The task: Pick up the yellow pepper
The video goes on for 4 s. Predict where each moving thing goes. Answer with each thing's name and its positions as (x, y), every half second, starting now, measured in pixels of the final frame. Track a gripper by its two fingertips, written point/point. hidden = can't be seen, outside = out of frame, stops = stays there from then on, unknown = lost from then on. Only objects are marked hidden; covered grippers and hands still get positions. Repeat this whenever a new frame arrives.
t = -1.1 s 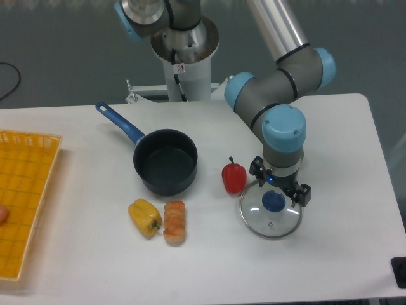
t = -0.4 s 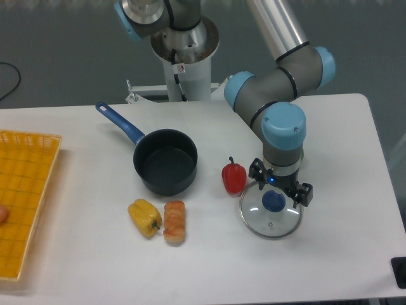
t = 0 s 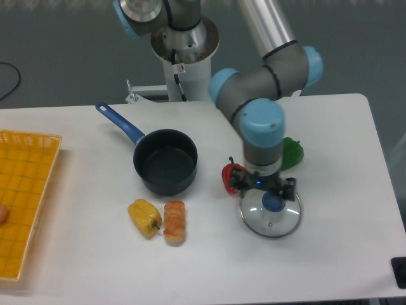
yellow bell pepper: (145, 217) (145, 217) (145, 217) (145, 217) (145, 219) (145, 222) (145, 223) (151, 216) (156, 202)
gripper: (290, 204)/(254, 195) (222, 203)/(187, 209) (182, 204)/(148, 216) (163, 209)/(130, 221) (158, 210)/(128, 221) (155, 214)/(134, 221) (156, 216)/(136, 221) (162, 209)/(141, 209) (173, 202)/(152, 197)

